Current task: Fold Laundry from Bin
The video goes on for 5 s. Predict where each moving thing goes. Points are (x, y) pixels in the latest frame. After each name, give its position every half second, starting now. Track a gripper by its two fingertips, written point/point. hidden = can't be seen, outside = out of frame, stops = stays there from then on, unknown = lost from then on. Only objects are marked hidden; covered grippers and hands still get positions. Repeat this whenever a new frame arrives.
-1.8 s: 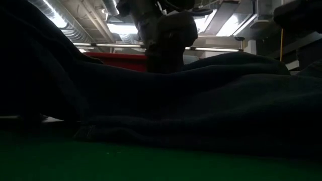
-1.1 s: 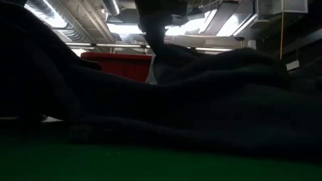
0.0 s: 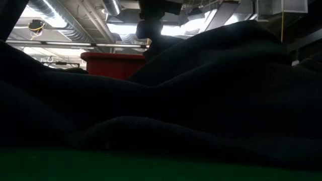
left gripper: (152, 53)/(156, 52) (151, 41)/(158, 41) (151, 29)/(159, 29) (150, 18)/(161, 17) (154, 44)/(165, 42) (158, 70)/(168, 67) (162, 97)/(172, 92) (157, 80)/(161, 78) (131, 41)/(134, 39) (118, 29)/(121, 28) (120, 33)/(123, 32)

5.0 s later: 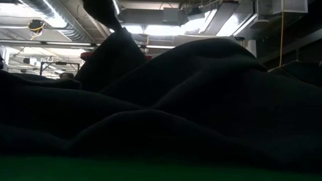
left gripper: (120, 33)/(123, 32) (124, 57)/(130, 54) (118, 55)/(123, 45) (94, 63)/(100, 59) (81, 76)/(89, 74) (72, 89)/(83, 87) (65, 95)/(75, 94) (65, 94)/(70, 93) (70, 84)/(74, 83) (78, 60)/(82, 59) (80, 40)/(84, 40)
right gripper: outside (251, 27)/(260, 37) (253, 69)/(264, 73) (254, 86)/(266, 88) (254, 88)/(265, 90) (253, 89)/(264, 90) (253, 89)/(264, 90) (254, 89)/(263, 91) (258, 92)/(264, 93) (266, 97)/(271, 98) (275, 104)/(278, 104)

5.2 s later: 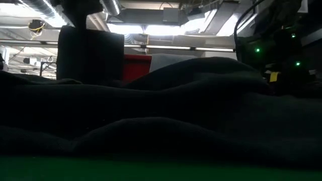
dark fleece garment: (162, 109) (161, 107) (159, 105) (158, 105) (158, 106) (160, 109) (163, 112) (165, 113) stops
left gripper: (80, 34)/(84, 34) (73, 18)/(76, 18) outside outside outside outside (18, 13)/(22, 11) (34, 16)/(38, 11) (50, 20)/(54, 12) (54, 41)/(59, 35) (48, 48)/(56, 44)
right gripper: (278, 107)/(282, 108) (279, 107)/(283, 107) (280, 107)/(283, 107) (280, 107)/(283, 107) (280, 107)/(284, 108) (280, 107)/(284, 108) (277, 106)/(281, 106) (268, 98)/(272, 99) (258, 90)/(264, 92) (239, 83)/(245, 84) (238, 83)/(245, 84)

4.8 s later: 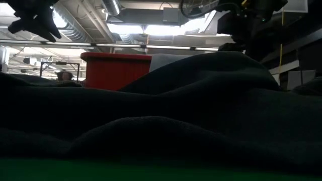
left gripper: (55, 42)/(61, 38) (38, 56)/(48, 53) (38, 62)/(50, 60) (35, 75)/(48, 76) (32, 91)/(54, 91) (31, 97)/(59, 94) (32, 98)/(60, 95) (32, 99)/(60, 95) (33, 99)/(60, 96) (34, 99)/(60, 96) (37, 99)/(59, 96)

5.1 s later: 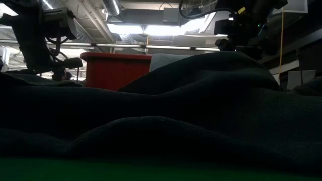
left gripper: (37, 99)/(58, 96) (49, 97)/(53, 96) (69, 84)/(72, 82) (90, 80)/(94, 78) (104, 85)/(108, 83) (114, 91)/(119, 89) (113, 90)/(125, 85) (85, 78)/(109, 74) (58, 79)/(82, 76) (49, 89)/(70, 86) (45, 98)/(66, 97)
right gripper: (233, 82)/(241, 83) (231, 81)/(239, 82) (231, 81)/(239, 82) (224, 74)/(232, 76) (222, 71)/(229, 73) stops

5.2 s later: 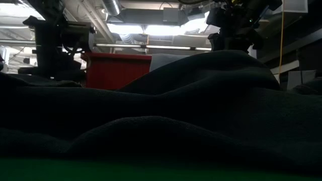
left gripper: (45, 102)/(65, 102) (50, 106)/(64, 106) (56, 107)/(61, 107) (68, 93)/(72, 93) (102, 59)/(106, 57) (122, 45)/(126, 42) (137, 37)/(141, 34) (147, 32)/(150, 29) (149, 31)/(152, 29) stops
right gripper: (222, 70)/(229, 72) (222, 70)/(229, 72) (222, 70)/(229, 72) (221, 70)/(229, 72) (192, 48)/(197, 50) (176, 34)/(180, 39) (167, 23)/(170, 32) (159, 19)/(163, 30) (158, 25)/(162, 36) (159, 29)/(161, 37) (159, 31)/(160, 34)

